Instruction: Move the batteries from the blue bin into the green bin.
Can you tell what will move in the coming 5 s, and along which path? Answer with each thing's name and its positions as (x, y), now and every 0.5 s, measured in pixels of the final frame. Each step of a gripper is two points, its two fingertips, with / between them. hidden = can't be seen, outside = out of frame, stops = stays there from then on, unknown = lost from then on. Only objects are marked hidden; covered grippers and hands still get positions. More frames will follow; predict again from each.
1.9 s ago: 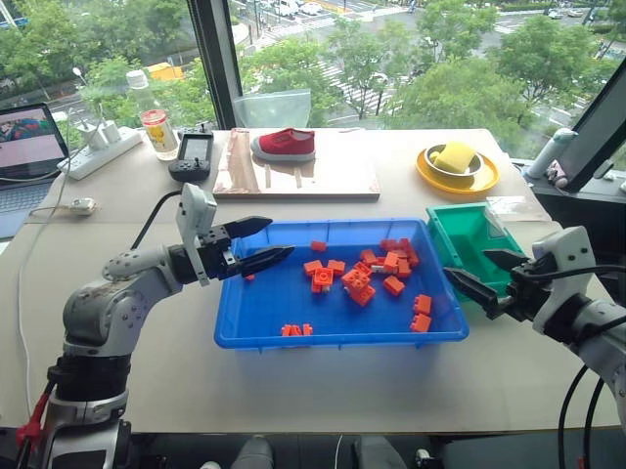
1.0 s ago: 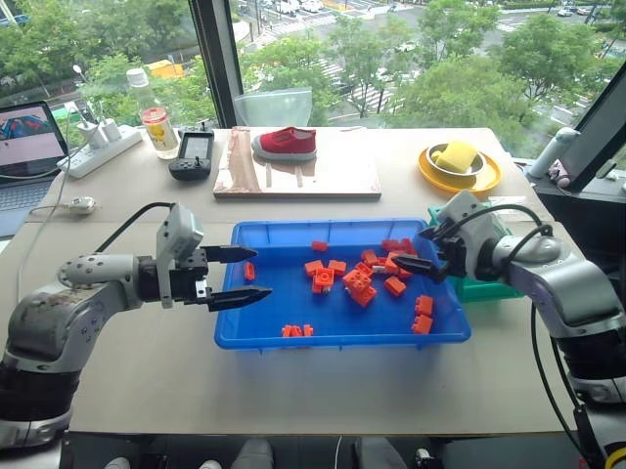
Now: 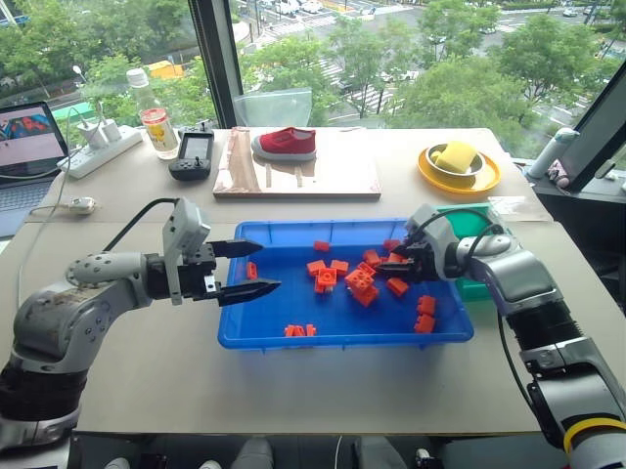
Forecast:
grey battery: (388, 270) (392, 270) (391, 270) (391, 270) (392, 270) (388, 271) (385, 273) (439, 215) (491, 265) (491, 268) hidden
orange brick: (328, 277) (344, 279) stops
left gripper: (263, 246)/(281, 282) (264, 245)/(282, 281) (265, 244)/(283, 280) (268, 244)/(285, 280) (269, 244)/(285, 280) (267, 245)/(284, 281) (266, 246)/(284, 281) (266, 246)/(285, 280) (264, 246)/(282, 281) (249, 243)/(267, 278) (254, 240)/(273, 275)
right gripper: (375, 268)/(391, 250) (380, 267)/(394, 252) (408, 293)/(418, 276) (398, 279)/(413, 254) (383, 277)/(400, 251) (382, 276)/(393, 259) (380, 276)/(387, 265) (435, 220)/(442, 209) (488, 236)/(507, 211) (399, 251)/(425, 217) (352, 291)/(377, 260)

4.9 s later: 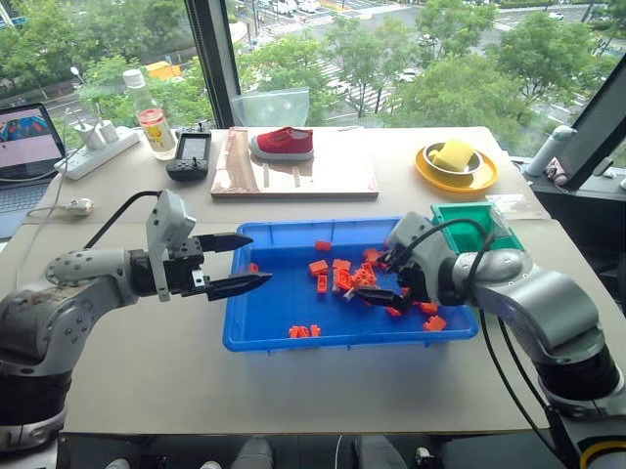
grey battery: (354, 290) (354, 290) (354, 290) (354, 290) (357, 290) (357, 290) (355, 290) (355, 290) (356, 290) (429, 243) (477, 226)
stack of orange bricks: (366, 287) (366, 287) (364, 288) (401, 261) (427, 284) hidden (426, 282) stops
left gripper: (253, 239)/(273, 275) (257, 241)/(275, 278) (259, 242)/(276, 278) (260, 242)/(278, 278) (261, 244)/(279, 280) stops
right gripper: (352, 291)/(378, 259) (350, 290)/(373, 266) (354, 286)/(371, 268) (394, 256)/(408, 245) (421, 279)/(441, 259) (337, 301)/(364, 272) (335, 304)/(355, 278) (342, 299)/(357, 279) (345, 297)/(358, 284) (415, 249)/(430, 237) (461, 231)/(477, 220)

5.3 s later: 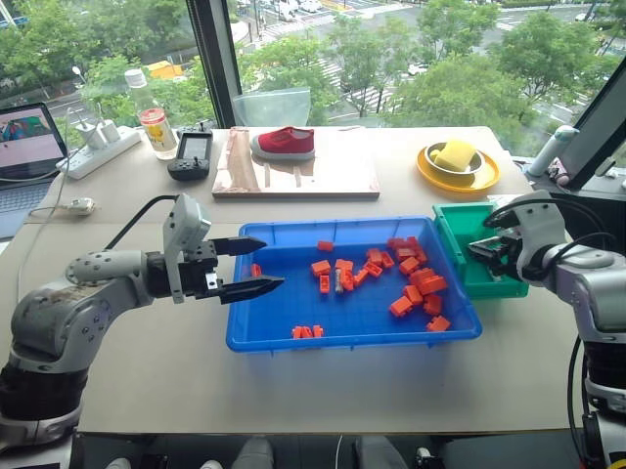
grey battery: (483, 243) hidden (465, 264) (465, 264) (465, 264) (465, 264) hidden hidden (465, 264) stops
orange brick: (346, 279) (346, 279) (346, 279) (346, 278) (346, 276) (360, 273) (393, 274) hidden hidden hidden hidden
left gripper: (267, 244)/(285, 279) (259, 247)/(277, 282) (249, 250)/(268, 286) stops
right gripper: (468, 247)/(483, 235) (410, 266)/(433, 238) (346, 287)/(370, 258) (326, 290)/(346, 266) (336, 284)/(349, 270) (351, 279)/(363, 266) (389, 267)/(410, 249) (347, 279)/(361, 262) (316, 290)/(326, 274) (329, 295)/(337, 278) (328, 295)/(334, 277)

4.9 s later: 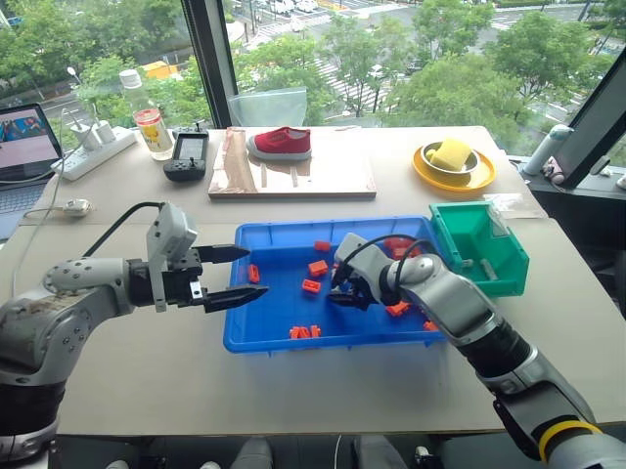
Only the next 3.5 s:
grey battery: (339, 280) (335, 277) (335, 274) (488, 183) (502, 233) (471, 257) hidden (473, 258)
right gripper: (327, 297)/(334, 278) (331, 288)/(337, 274) (338, 279)/(343, 270) (487, 196)/(494, 183) (497, 245)/(506, 228) (491, 230)/(503, 204) (434, 263)/(446, 239) (410, 284)/(423, 262)

